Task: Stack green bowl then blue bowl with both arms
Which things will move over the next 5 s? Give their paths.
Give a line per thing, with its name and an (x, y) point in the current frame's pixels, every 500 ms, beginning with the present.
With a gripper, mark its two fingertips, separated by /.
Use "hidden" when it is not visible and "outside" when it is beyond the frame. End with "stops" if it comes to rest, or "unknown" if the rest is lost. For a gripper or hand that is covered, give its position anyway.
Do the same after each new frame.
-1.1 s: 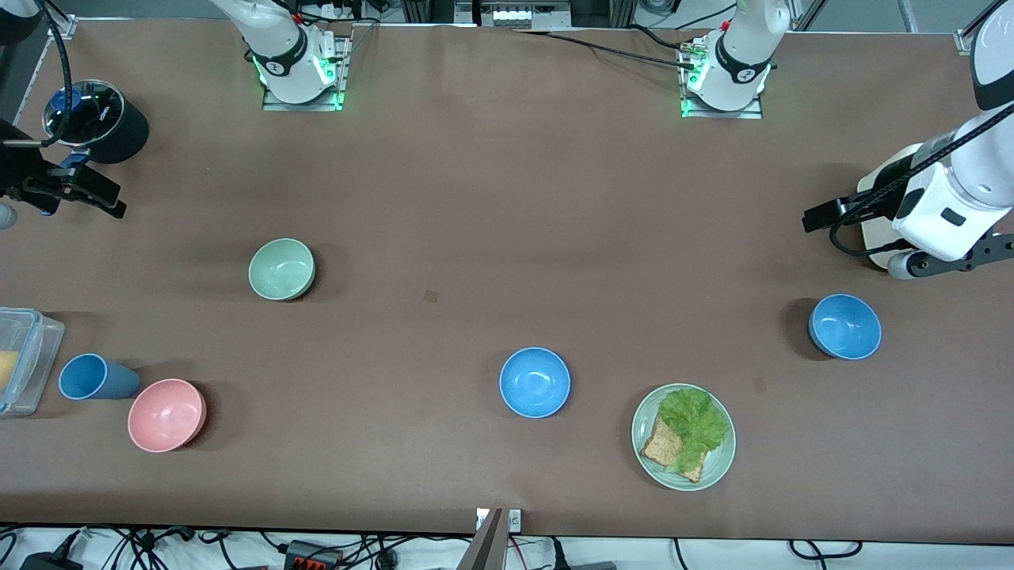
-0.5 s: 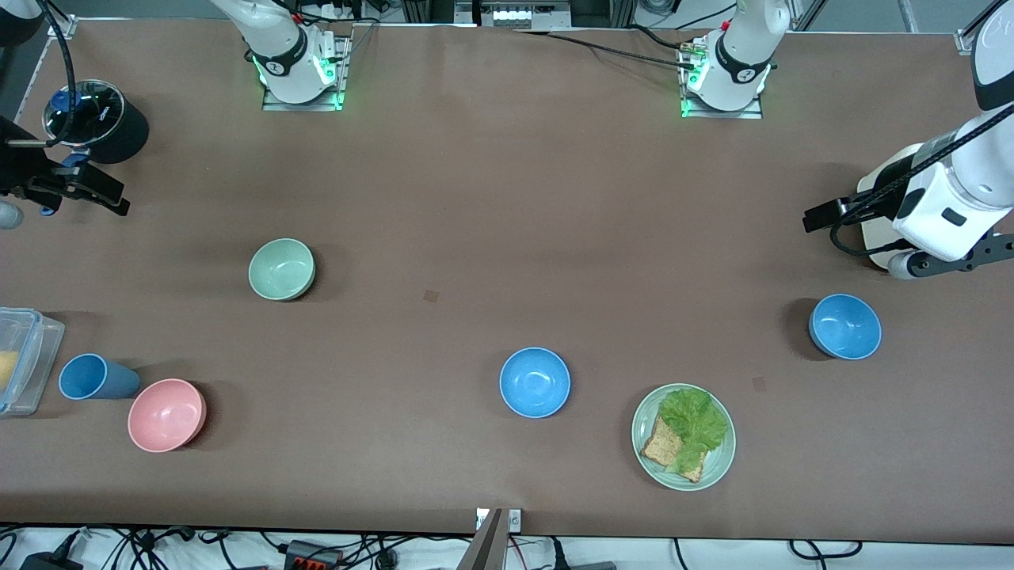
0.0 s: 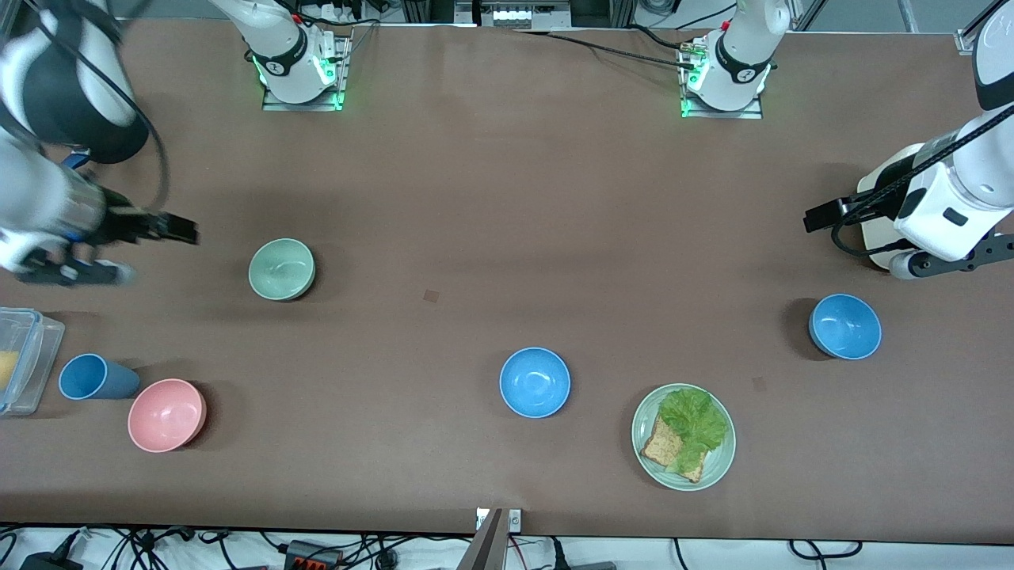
green bowl: (282, 269) (282, 269) (284, 269) (285, 269) (287, 269) (353, 266) (467, 240) (505, 231) (522, 226) stops
blue bowl: (844, 326) (844, 326) (844, 326) (844, 326) (844, 326) (844, 326) (847, 322) (841, 309) (821, 292) (758, 262) (668, 232)
robot's left gripper: (807, 225)/(866, 212) (804, 224)/(861, 211) (806, 259)/(859, 244) (818, 300)/(865, 285) (807, 327)/(854, 327) (804, 322)/(845, 323) (812, 321)/(820, 321) (804, 315)/(806, 315) (791, 293)/(793, 294) (724, 272)/(727, 272) (624, 240)/(626, 240)
robot's right gripper: (138, 238)/(192, 239) (202, 276)/(247, 277) (228, 272)/(269, 273) (242, 267)/(268, 267) (256, 268)/(259, 268) (311, 268)/(313, 268) (436, 240)/(438, 240) (488, 224)/(490, 224) (482, 231)/(507, 233) (360, 253)/(409, 266) (242, 284)/(294, 298)

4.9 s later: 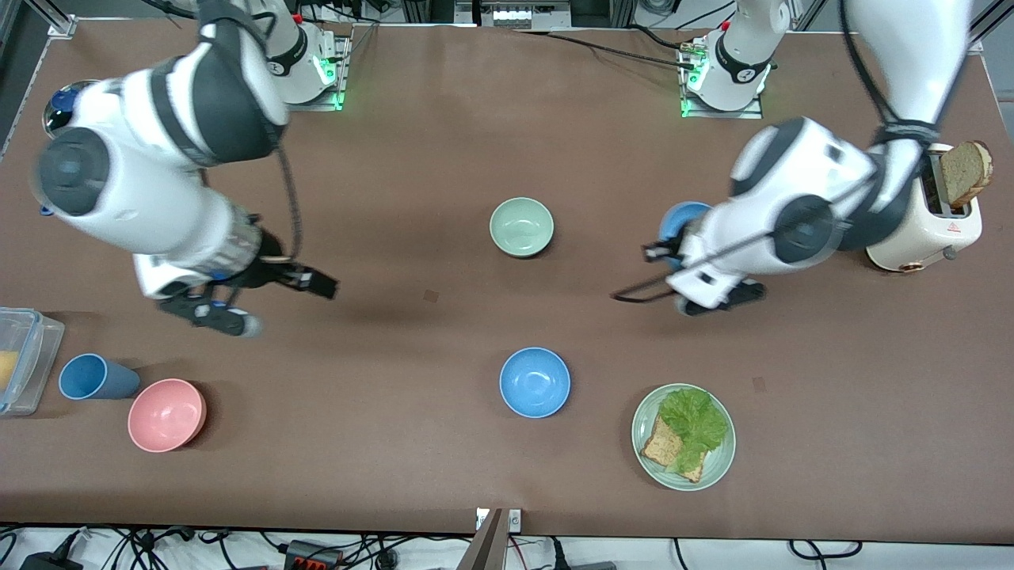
blue bowl: (692, 234) (608, 225) (548, 219) (541, 222) (533, 224) (526, 224) stops
robot's left gripper: (657, 248)/(659, 247) (557, 239)/(559, 239) (514, 236)/(516, 235) (507, 239)/(509, 238) (508, 240)/(509, 239) (498, 233)/(501, 232) (505, 258)/(526, 245) (552, 278)/(579, 262) (604, 290)/(652, 275) (720, 272)/(776, 263) (832, 229)/(895, 228)
robot's right gripper: (276, 277)/(326, 294) (178, 291)/(230, 304) (59, 281)/(117, 289) (23, 262)/(87, 266) (31, 231)/(94, 236) (56, 213)/(116, 217) stops

